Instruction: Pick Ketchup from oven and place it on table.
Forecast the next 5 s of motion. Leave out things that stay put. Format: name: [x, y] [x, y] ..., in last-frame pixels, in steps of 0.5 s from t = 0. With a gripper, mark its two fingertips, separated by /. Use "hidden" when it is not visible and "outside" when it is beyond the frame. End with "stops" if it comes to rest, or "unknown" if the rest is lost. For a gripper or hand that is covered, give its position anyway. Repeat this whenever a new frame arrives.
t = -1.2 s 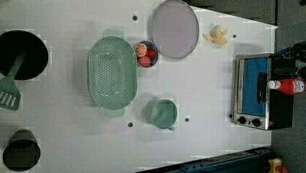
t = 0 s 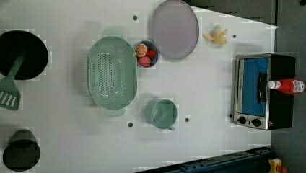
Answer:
red ketchup bottle: [288, 86] [288, 86] [288, 86] [288, 86] [289, 86] [290, 85] [294, 86] [299, 82] [304, 77] [269, 72] [236, 78]
robot gripper: outside outside outside outside [295, 76]/[295, 95] [295, 79]/[296, 91] [298, 79]/[300, 93] outside outside [247, 58]/[263, 76] [230, 68]/[245, 83]

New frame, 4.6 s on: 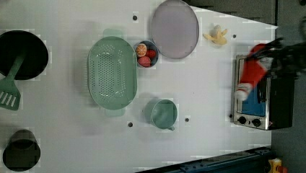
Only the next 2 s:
red ketchup bottle: [254, 71] [229, 81] [214, 88] [209, 90] [204, 92]
robot gripper: [247, 58]/[263, 76] [223, 71]/[237, 86] [208, 79]/[220, 93] [207, 78]/[218, 93] [207, 77]/[217, 93]

